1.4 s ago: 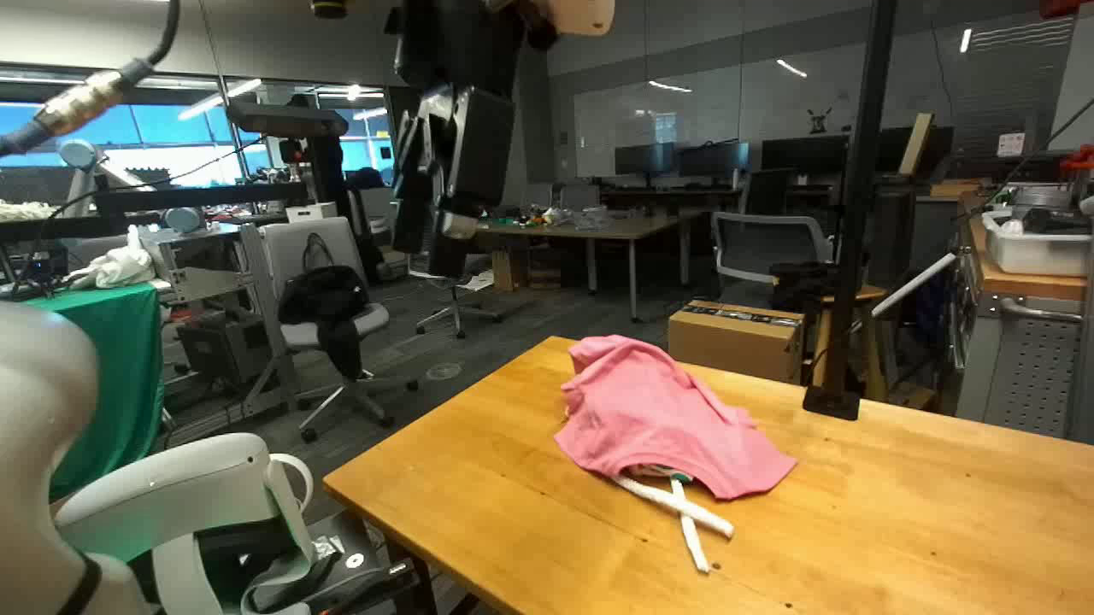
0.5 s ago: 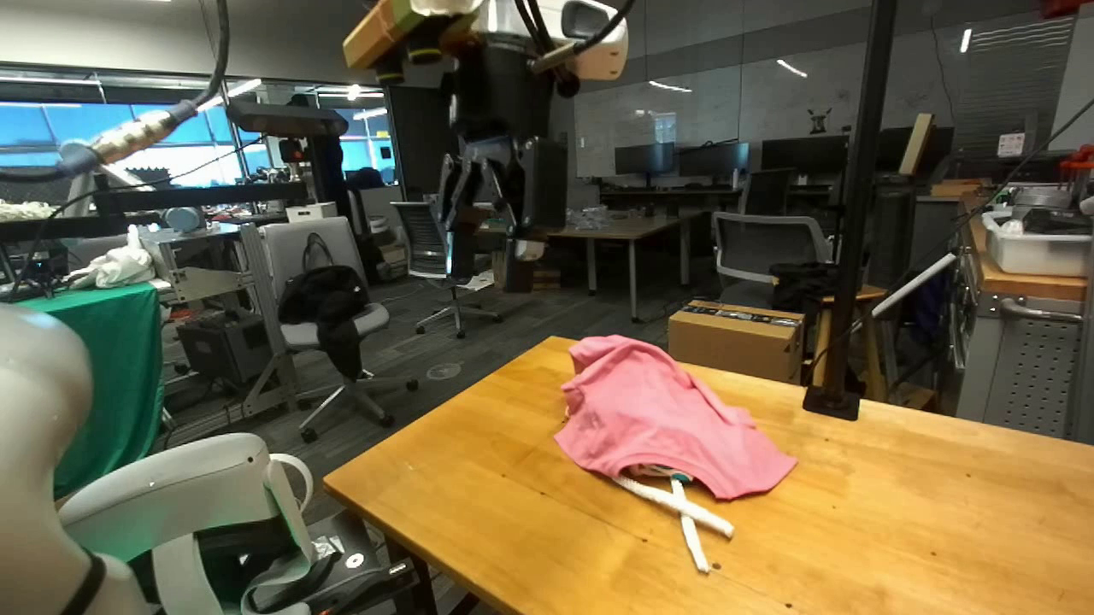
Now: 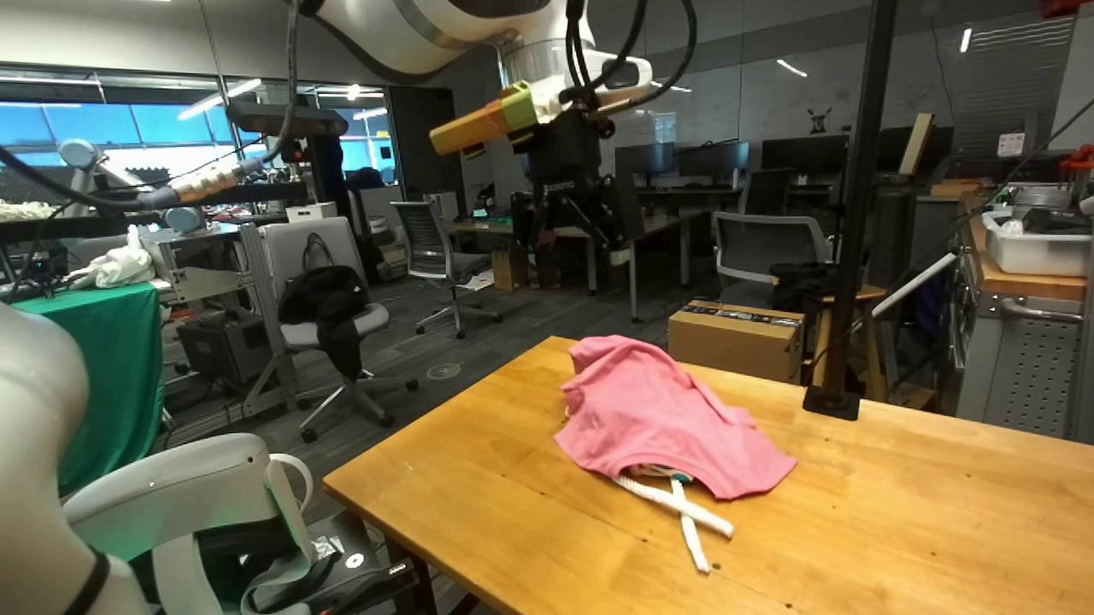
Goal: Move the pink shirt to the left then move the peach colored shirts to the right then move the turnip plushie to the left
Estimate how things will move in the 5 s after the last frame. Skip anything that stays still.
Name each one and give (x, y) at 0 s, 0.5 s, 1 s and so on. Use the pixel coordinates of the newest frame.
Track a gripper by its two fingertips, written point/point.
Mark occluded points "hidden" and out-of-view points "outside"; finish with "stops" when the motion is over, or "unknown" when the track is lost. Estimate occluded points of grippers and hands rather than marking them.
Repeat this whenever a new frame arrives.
gripper: (618, 288)/(554, 287) (641, 287)/(578, 291) (669, 281)/(610, 289) (632, 295)/(578, 296) (610, 323)/(558, 321) (601, 332)/(551, 327) (605, 341)/(556, 337) (612, 363)/(562, 360) (628, 368)/(580, 369) (638, 380)/(596, 383) (628, 380)/(613, 381)

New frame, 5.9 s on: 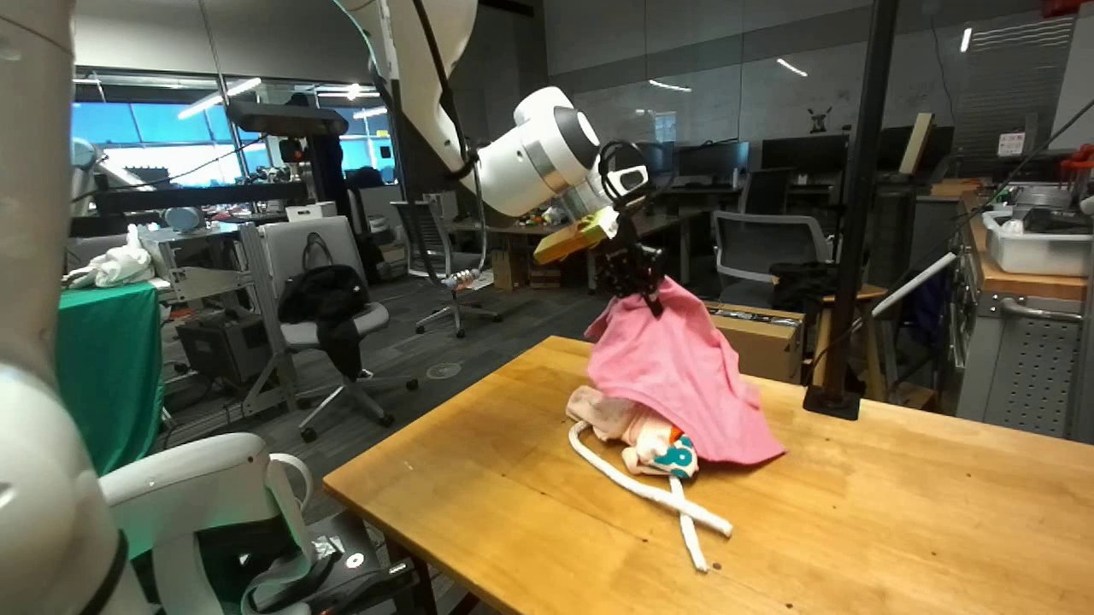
pink shirt: (680, 371) (704, 276) (771, 241) (900, 234) (999, 224) (1053, 214) (1071, 226) (1063, 412) (1060, 499) stops
gripper: (659, 312)/(654, 313) (695, 220)/(690, 222) (758, 180)/(753, 183) (890, 157)/(882, 161) (998, 138)/(986, 144) outside outside outside outside outside/(1051, 173) (966, 230)/(869, 252)

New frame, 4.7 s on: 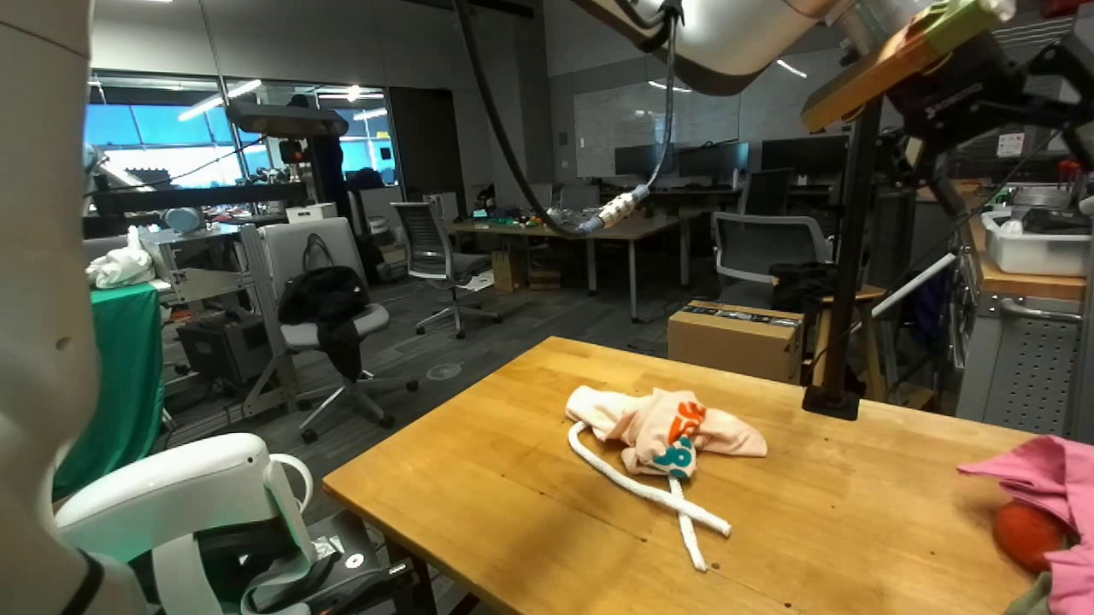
gripper: outside/(967, 210) (882, 269)/(802, 278) (770, 315)/(705, 308) (714, 352)/(651, 340) (668, 377)/(609, 366) (669, 388)/(613, 378) (674, 409)/(620, 396) (670, 419)/(618, 405) (681, 423)/(629, 408) (683, 440)/(632, 424) (669, 439)/(647, 432)

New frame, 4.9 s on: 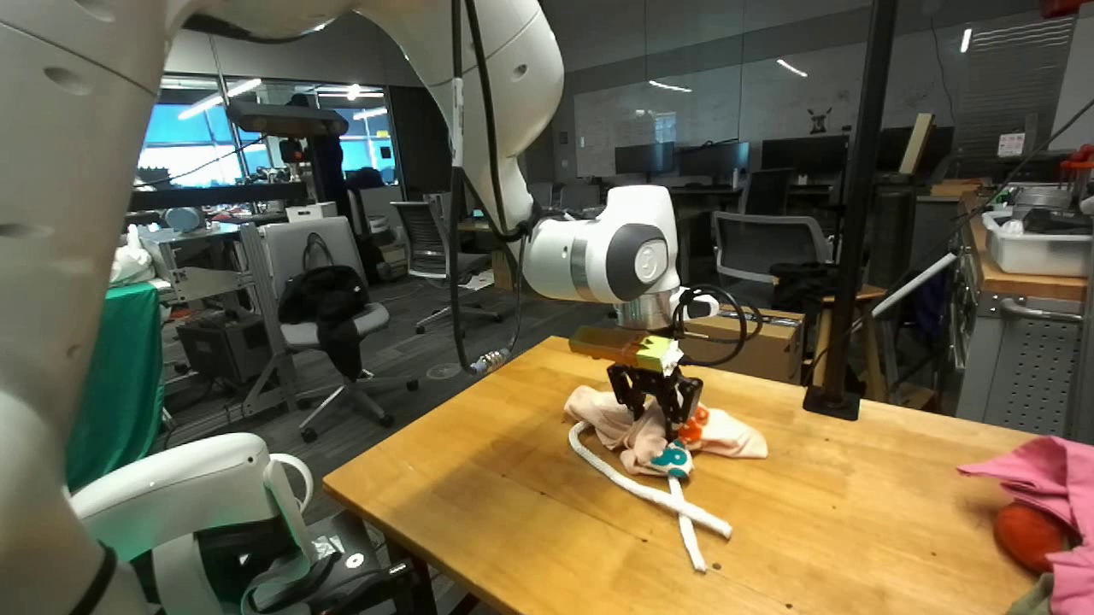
peach printed shirt: (663, 430) (664, 428) (677, 410) (673, 378) (640, 358) (605, 347) (579, 352) (599, 344) (604, 357) (602, 373) (602, 378)
gripper: (672, 440)/(642, 431) (664, 429)/(657, 428) (677, 394)/(670, 393) (679, 344)/(672, 344) (656, 315)/(650, 315) (606, 307)/(600, 305) (588, 319)/(582, 315) (602, 313)/(596, 310) (605, 316)/(599, 314) (625, 325)/(593, 319) (690, 322)/(639, 326)

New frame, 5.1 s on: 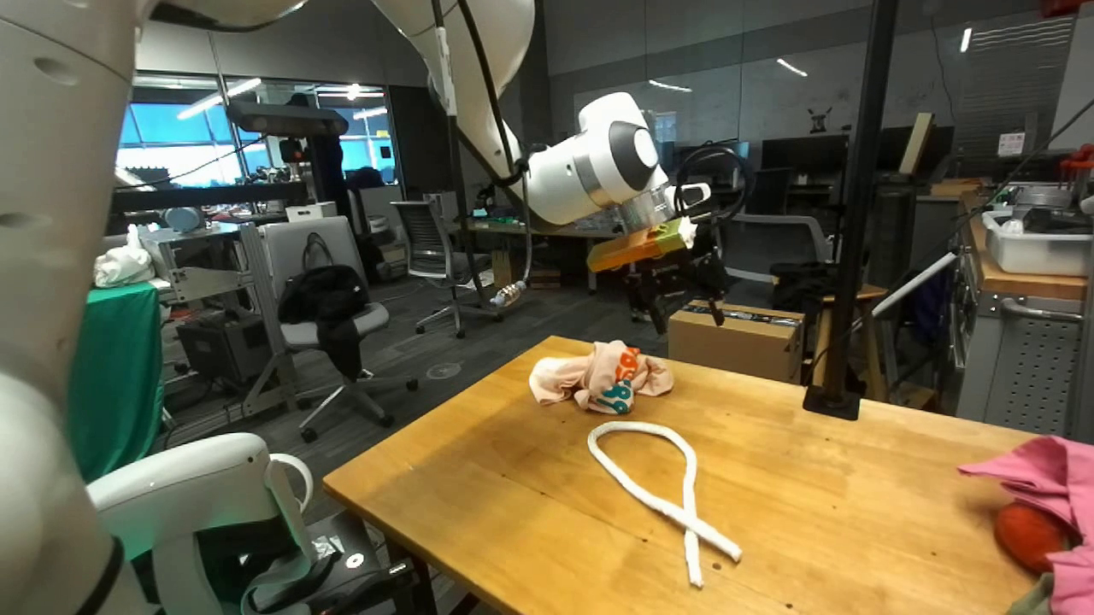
gripper: (718, 322)/(664, 331) (792, 348)/(729, 368) (832, 365)/(762, 397) (883, 357)/(806, 389) (930, 390)/(840, 399) (947, 441)/(856, 425) (985, 485)/(885, 458) (1020, 520)/(907, 479) (1037, 553)/(919, 504) (1041, 572)/(925, 519) (1036, 600)/(925, 534)

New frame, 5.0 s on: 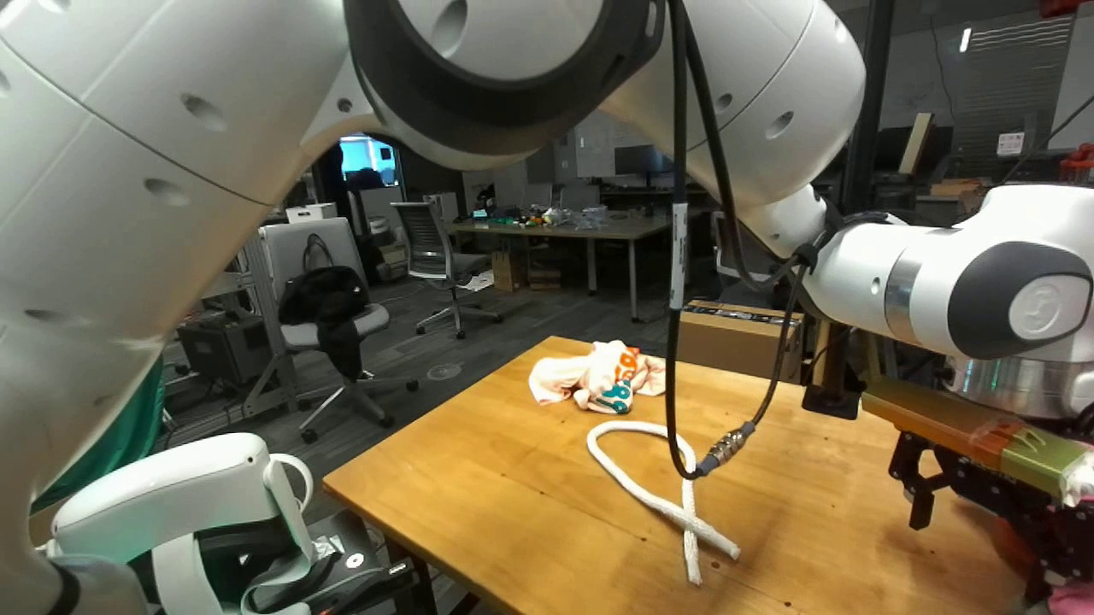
red turnip plushie: (1038, 547) (1038, 547) (1039, 549) (1042, 553) (1048, 560) (1053, 564) (1053, 564) (1053, 563) (1056, 559) stops
gripper: (1036, 600)/(925, 534) outside/(915, 549) outside/(933, 550) outside/(963, 564) outside/(1000, 588) outside/(1002, 609) outside/(1008, 611) outside/(994, 603) outside outside outside

